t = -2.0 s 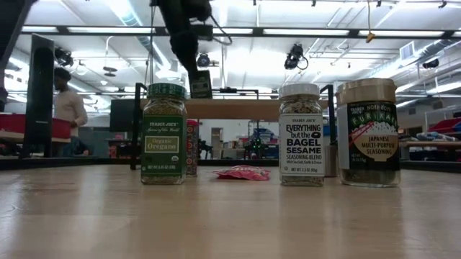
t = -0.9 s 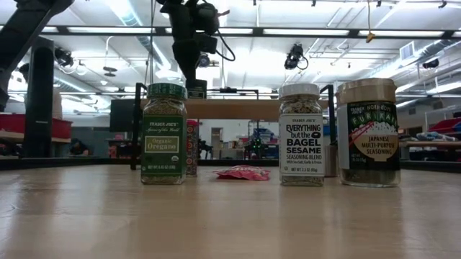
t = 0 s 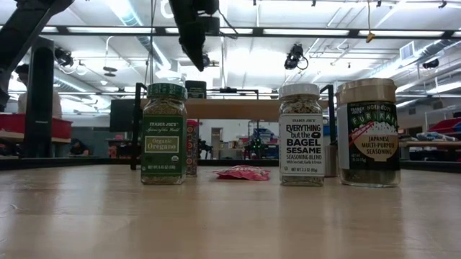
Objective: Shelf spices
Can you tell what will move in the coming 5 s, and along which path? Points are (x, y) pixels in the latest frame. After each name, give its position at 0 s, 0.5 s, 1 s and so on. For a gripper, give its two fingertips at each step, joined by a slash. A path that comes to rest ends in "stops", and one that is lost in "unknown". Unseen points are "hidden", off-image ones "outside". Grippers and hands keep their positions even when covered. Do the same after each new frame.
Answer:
robot's left gripper: (202, 71)/(202, 70) (199, 69)/(199, 69) (195, 87)/(195, 87) (188, 98)/(188, 98) (188, 100)/(188, 100) (192, 97)/(192, 97) (200, 11)/(200, 11) outside (184, 58)/(184, 52) (170, 100)/(173, 90) (167, 123)/(170, 120)

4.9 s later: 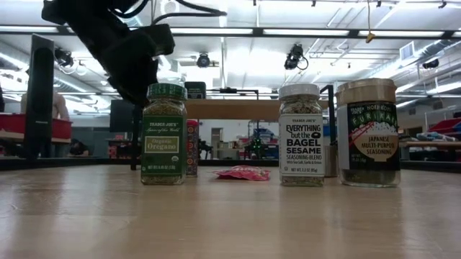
red paprika tin: (182, 148) (187, 147) (189, 148) (189, 148) (189, 146) (197, 112) (208, 103) (220, 93) stops
robot's left gripper: (166, 121)/(168, 118) (169, 122)/(171, 117) (169, 115)/(167, 114) (176, 115)/(164, 117) (184, 130)/(174, 134) (195, 97)/(190, 96) (219, 51)/(219, 52) (222, 72)/(223, 72) (225, 83)/(227, 83) (219, 86)/(220, 86) (220, 85)/(221, 86)

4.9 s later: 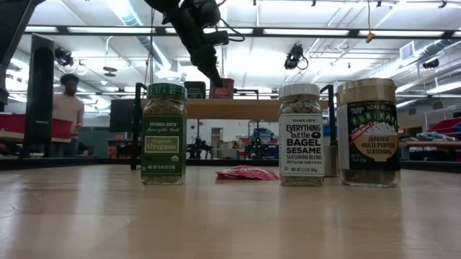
robot's left gripper: (221, 85)/(221, 86) (220, 85)/(221, 86) (221, 85)/(222, 85) (221, 85)/(223, 84) (227, 80)/(229, 80) (234, 69)/(235, 69) (213, 87)/(213, 87) (210, 92)/(210, 92) (211, 93)/(211, 93) (215, 91)/(215, 91) (241, 49)/(241, 47)

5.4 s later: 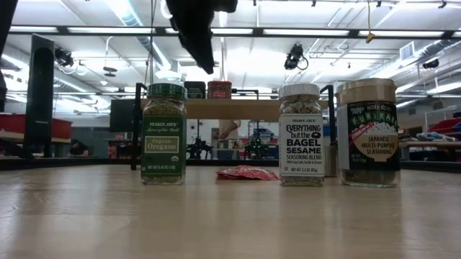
robot's left gripper: (210, 73)/(209, 67) (206, 48)/(214, 41) (195, 7)/outside outside outside stops
robot's right gripper: outside outside outside outside/(189, 2) (167, 38)/(178, 68) (163, 76)/(178, 97) (162, 76)/(178, 97) (147, 63)/(165, 88) (141, 89)/(161, 107) (148, 100)/(163, 114) (151, 94)/(162, 105)

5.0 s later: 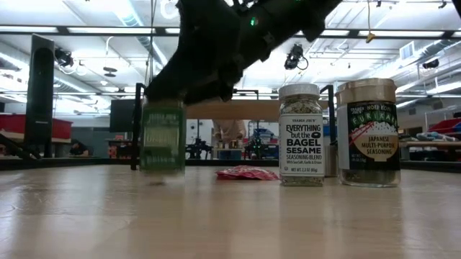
green oregano jar: (164, 129) (181, 1) (211, 0) (233, 42) (251, 77) (251, 82) (250, 85) (246, 86) stops
robot's left gripper: outside outside outside outside outside (257, 47)/(267, 30) (327, 61)/(346, 45) (320, 70)/(338, 55) (319, 66)/(338, 50) stops
robot's right gripper: (151, 94)/(162, 105) outside outside (237, 27)/(240, 35) (244, 61)/(246, 67) (246, 66)/(247, 72) (243, 70)/(244, 77) (240, 70)/(241, 77) (236, 79)/(237, 85) (237, 79)/(238, 85) (234, 77)/(235, 86)

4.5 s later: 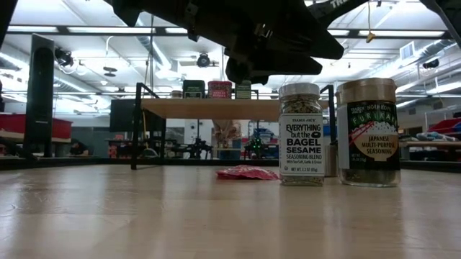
white bagel seasoning jar: (301, 135) (300, 135) (299, 135) (298, 135) (297, 136) (294, 137) (293, 137) (286, 111) (275, 71) (269, 53) (270, 70)
robot's left gripper: (319, 66)/(338, 51) (319, 67)/(338, 51) (311, 82)/(329, 68) (312, 74)/(334, 58) (299, 81)/(326, 67) (284, 100)/(307, 93) (287, 110)/(304, 104) (297, 51)/(310, 42) (277, 22)/(283, 16) (269, 35)/(273, 31) (279, 57)/(282, 54)
robot's right gripper: (237, 79)/(238, 85) (234, 77)/(235, 86) (242, 34)/(243, 44) outside outside outside outside outside outside outside outside

